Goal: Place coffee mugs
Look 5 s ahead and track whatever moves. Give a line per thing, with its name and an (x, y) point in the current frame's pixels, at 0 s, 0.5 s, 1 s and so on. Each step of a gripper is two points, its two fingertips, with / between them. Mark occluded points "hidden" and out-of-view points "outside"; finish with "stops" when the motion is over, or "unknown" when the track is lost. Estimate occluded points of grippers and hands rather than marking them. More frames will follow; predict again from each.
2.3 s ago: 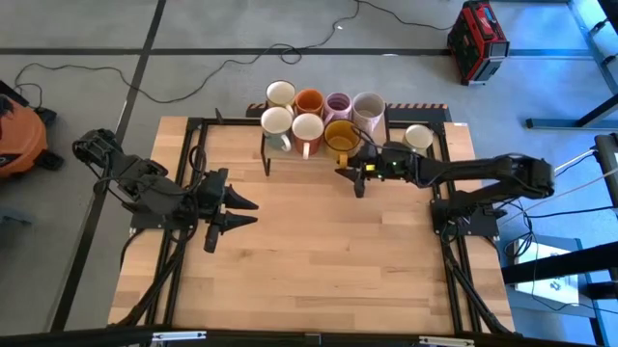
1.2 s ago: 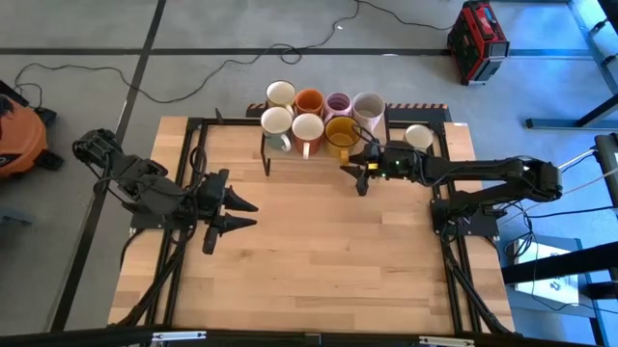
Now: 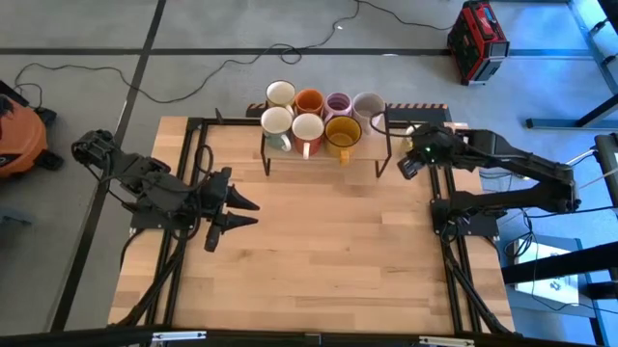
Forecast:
pale green mug: (416, 142) (416, 142) (416, 142) (416, 142) (419, 142) (419, 140) (409, 134) (385, 139) (382, 137) (384, 133) (379, 136)
robot's right gripper: (406, 153)/(412, 148) (407, 144)/(414, 139) (409, 147)/(415, 144) (405, 149)/(411, 146) (410, 148)/(410, 147) (415, 149)/(415, 149) (413, 141)/(413, 141) (384, 149)/(384, 149) (382, 153)/(382, 153) (387, 135)/(387, 135) (380, 141)/(380, 141)

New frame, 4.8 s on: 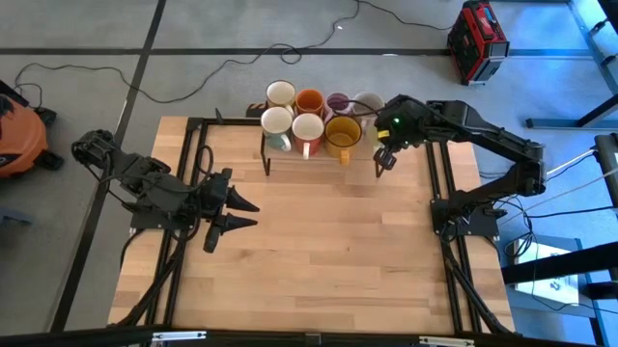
robot's left gripper: (259, 211)/(258, 223) (259, 211)/(258, 223) (259, 211)/(258, 223) (259, 211)/(258, 223) (259, 211)/(258, 223) (259, 211)/(258, 222) (261, 215)/(260, 221) (249, 213)/(249, 213) stops
robot's right gripper: (380, 138)/(381, 138) (376, 147)/(376, 147) (374, 151)/(374, 151) (373, 147)/(373, 147) (371, 147)/(374, 141) (378, 143)/(382, 136) (363, 170)/(366, 161) (365, 184)/(365, 184) (376, 188)/(376, 187) (381, 192)/(381, 191) (387, 199)/(387, 198)

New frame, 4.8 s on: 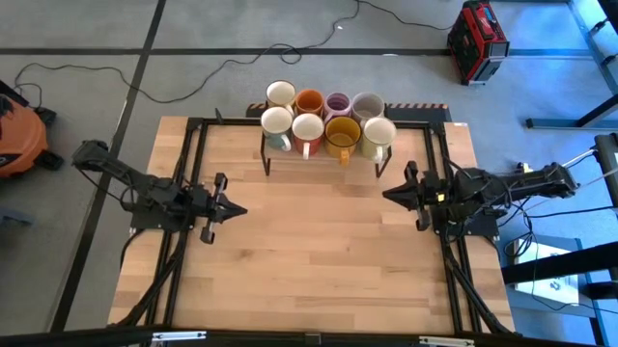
robot's left gripper: (247, 212)/(247, 212) (244, 215)/(244, 215) (242, 200)/(242, 200) (241, 195)/(241, 195) (243, 205)/(243, 205) stops
robot's right gripper: (383, 195)/(383, 194) (390, 202)/(390, 201) (395, 205)/(395, 205) (391, 209)/(391, 208) (387, 215)/(387, 214) stops

